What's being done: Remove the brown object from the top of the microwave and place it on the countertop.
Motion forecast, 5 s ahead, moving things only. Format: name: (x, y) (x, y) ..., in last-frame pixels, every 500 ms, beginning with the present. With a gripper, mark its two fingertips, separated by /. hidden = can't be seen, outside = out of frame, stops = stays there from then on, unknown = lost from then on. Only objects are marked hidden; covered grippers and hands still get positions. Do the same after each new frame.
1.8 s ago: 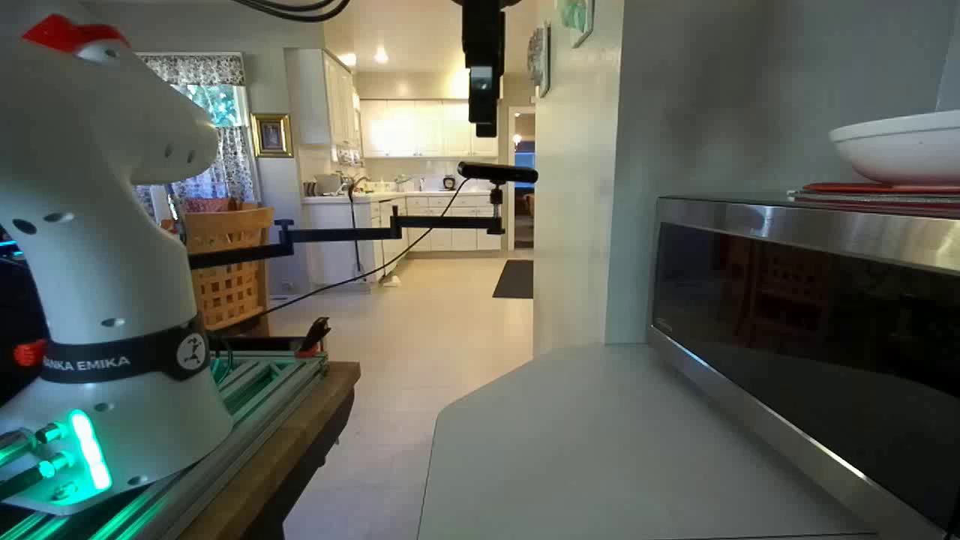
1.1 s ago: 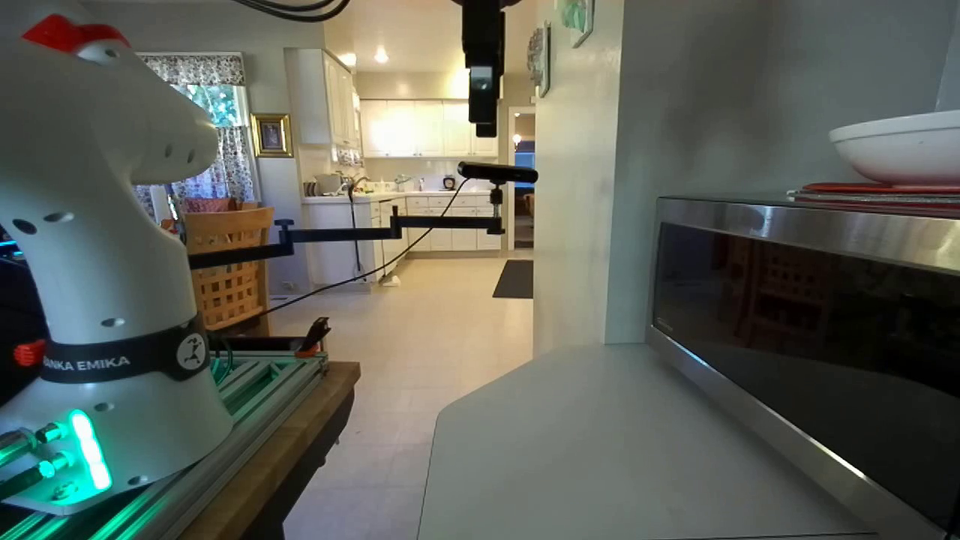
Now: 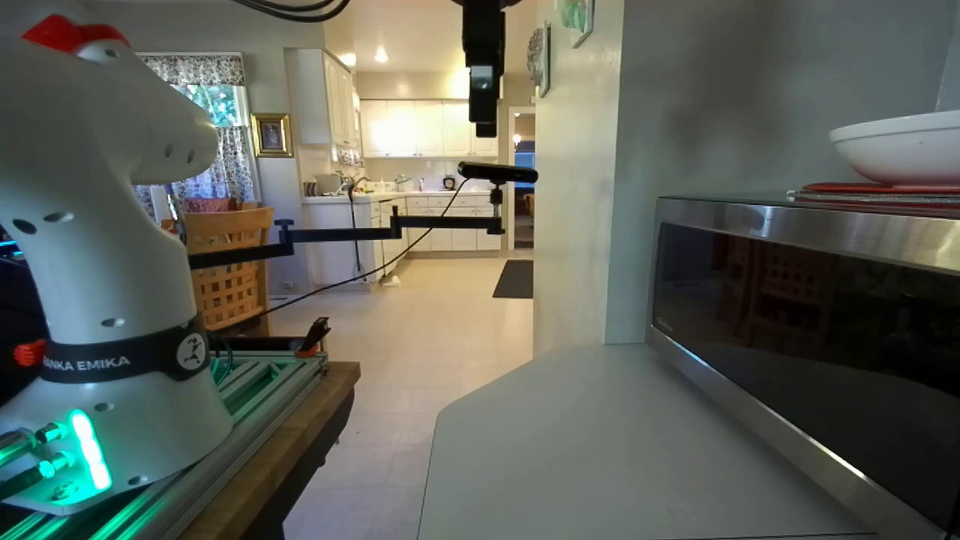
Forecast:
gripper: (483, 122)/(486, 136) (535, 84)/(528, 107) (580, 50)/(565, 81) outside/(592, 44) outside outside outside outside outside outside outside

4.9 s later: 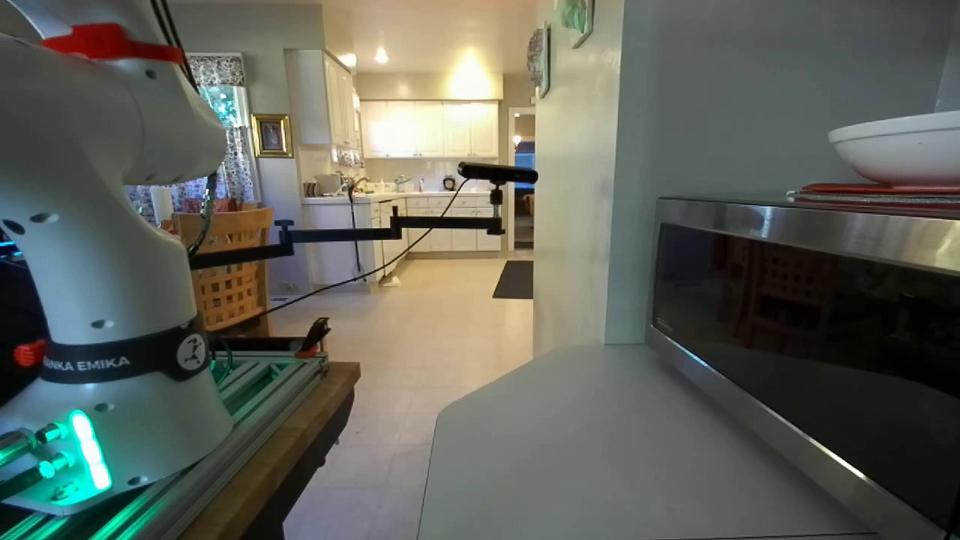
gripper: outside (931, 4)/(781, 37) (829, 25)/(715, 46) (829, 17)/(717, 41) outside/(842, 45) outside/(926, 52) outside outside outside outside outside

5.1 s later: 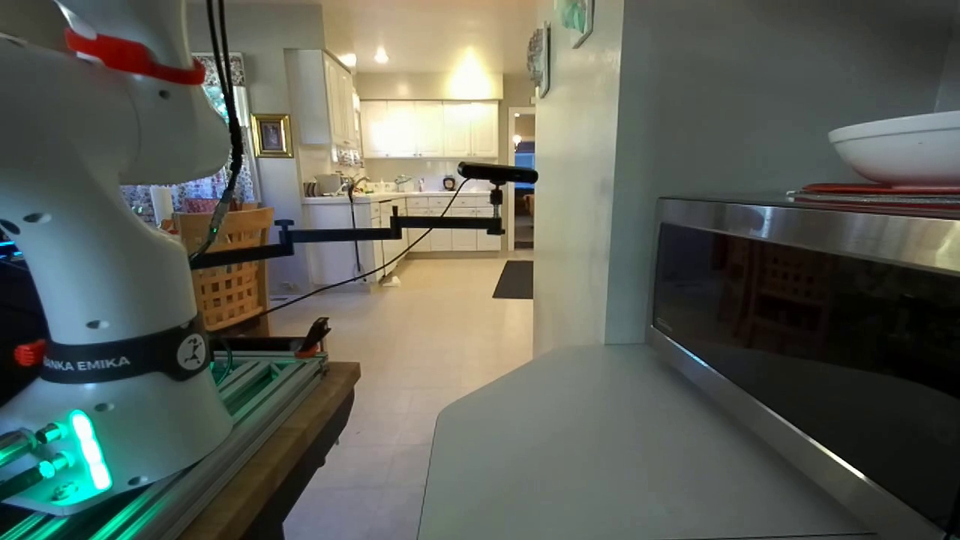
small brown object: hidden hidden hidden hidden (919, 138) (782, 218) (741, 297) (731, 372) (720, 448) (736, 471) (732, 494)
gripper: outside outside outside outside outside/(947, 147) (785, 223)/(752, 216) (780, 353)/(746, 342) (761, 411)/(730, 397) (733, 471)/(706, 453) (757, 487)/(728, 469) (751, 509)/(723, 490)

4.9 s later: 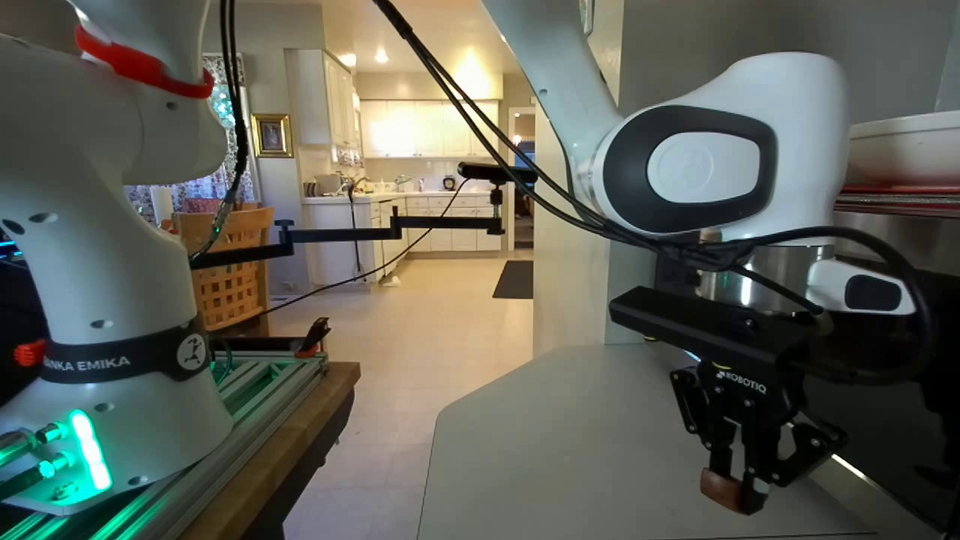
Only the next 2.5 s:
small brown object: (730, 492) (742, 507) (750, 524) (736, 533) stops
gripper: (748, 508)/(721, 489) (761, 522)/(734, 503) outside/(740, 522) outside/(718, 497) (797, 490)/(699, 430) (779, 393)/(688, 353)

